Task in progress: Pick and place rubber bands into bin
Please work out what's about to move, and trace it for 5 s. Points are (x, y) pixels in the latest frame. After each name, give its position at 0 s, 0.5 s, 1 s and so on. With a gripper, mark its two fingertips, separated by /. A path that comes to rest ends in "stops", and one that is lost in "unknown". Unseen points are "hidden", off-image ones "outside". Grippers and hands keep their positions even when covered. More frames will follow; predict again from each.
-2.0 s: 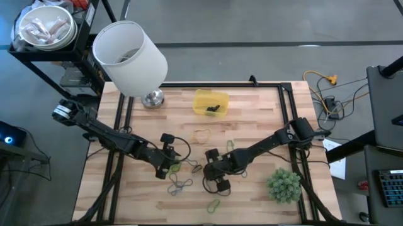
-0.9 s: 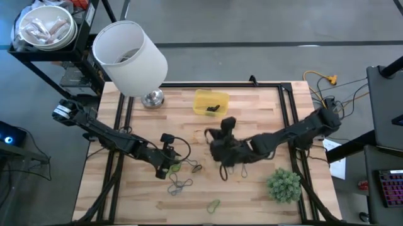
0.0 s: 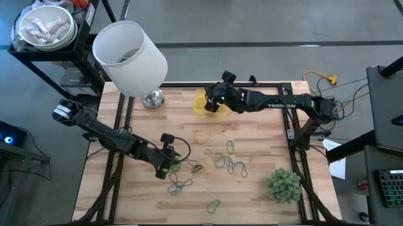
robot's left gripper: (181, 156)/(180, 161) (181, 156)/(180, 161) (181, 156)/(180, 161) (181, 156)/(180, 161) (179, 156)/(178, 161) (172, 159)/(171, 164) (172, 161)/(171, 166) (173, 163)/(173, 168) (173, 164)/(173, 165) (178, 158)/(178, 158) (187, 148)/(187, 148)
robot's right gripper: (211, 85)/(211, 85) (210, 83)/(210, 83) (209, 88)/(209, 88) (205, 94)/(206, 91) (203, 111)/(204, 107) (208, 151)/(207, 148) (217, 180)/(215, 177) (219, 183)/(217, 181) (219, 183)/(217, 181) (218, 179)/(217, 177) (219, 170)/(219, 167)

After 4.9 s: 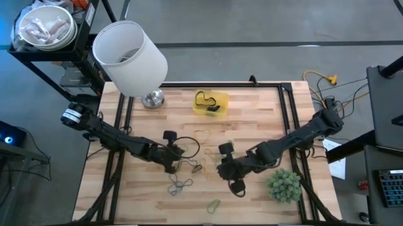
green rubber band: (176, 166) (175, 162) hidden hidden hidden hidden hidden (207, 107) stops
robot's left gripper: (184, 150)/(184, 150) (194, 134)/(194, 135) (198, 114)/(198, 114) (212, 108)/(212, 108) (212, 100)/(212, 100) (208, 101)/(208, 101) (208, 101)/(209, 103) (206, 100)/(207, 104) (196, 119)/(196, 123) (181, 145)/(181, 149) (179, 146)/(178, 150)
robot's right gripper: (218, 171)/(218, 169) (224, 164)/(224, 162) (226, 162)/(226, 160) (226, 161)/(226, 159) (226, 161)/(226, 159) (226, 161)/(226, 159) (226, 161)/(227, 159) (227, 161)/(227, 159) (227, 156)/(227, 154) (225, 159)/(225, 157) (221, 164)/(221, 162)

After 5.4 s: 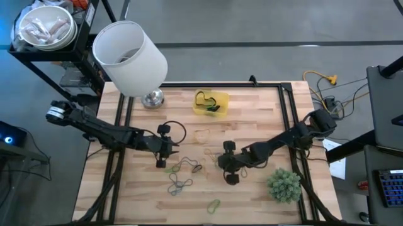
robot's right gripper: (220, 165)/(219, 163) (221, 167)/(221, 162) (220, 167)/(220, 164) (221, 167)/(221, 167) (216, 170)/(216, 169) (207, 167)/(207, 167) (205, 137)/(205, 137) (206, 109)/(206, 109) (206, 101)/(206, 101) stops

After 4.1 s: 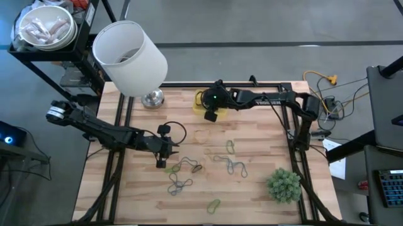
robot's left gripper: (179, 146)/(178, 151) (179, 146)/(178, 151) (179, 146)/(178, 151) (177, 152)/(177, 156) (171, 159)/(170, 164) (167, 165)/(167, 169) (168, 169)/(168, 173) (168, 169)/(169, 173) (166, 169)/(167, 170) (166, 167)/(166, 167) (158, 160)/(158, 160)
robot's right gripper: (205, 102)/(205, 102) (204, 103)/(204, 103) (204, 103)/(205, 101) (205, 115)/(205, 111) (206, 140)/(205, 137) (207, 156)/(206, 153) (208, 160)/(208, 157) stops

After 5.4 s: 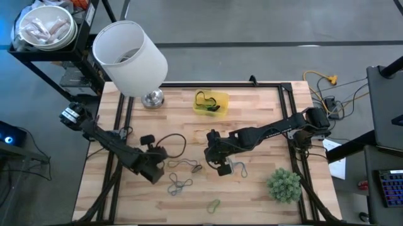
green rubber band: hidden hidden hidden (198, 100) (208, 102) stops
robot's left gripper: (164, 152)/(164, 152) (170, 131)/(170, 131) (189, 116)/(189, 116) (197, 94)/(197, 94) (206, 91)/(206, 91) (203, 92)/(203, 92) (201, 93)/(203, 95) (202, 95)/(204, 99) (201, 102)/(203, 106) (188, 132)/(189, 137) (179, 150)/(179, 154)
robot's right gripper: (209, 160)/(208, 157) (213, 158)/(212, 156) (225, 157)/(224, 154) (237, 153)/(237, 151) (239, 152)/(239, 149) (239, 152)/(239, 149) (239, 152)/(239, 150) (239, 152)/(239, 150) (239, 153)/(239, 150) (235, 153)/(235, 150) (217, 168)/(216, 166)

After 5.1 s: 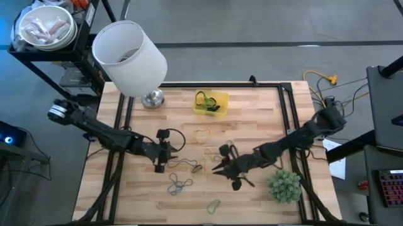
robot's right gripper: (213, 172)/(212, 170) (200, 176)/(199, 174) (199, 174)/(198, 172) (199, 174)/(198, 172) (198, 172)/(197, 170) (199, 169)/(199, 167) (199, 168)/(199, 168) (203, 147)/(203, 147) (207, 113)/(207, 113) (210, 101)/(210, 101) (212, 102)/(212, 102)

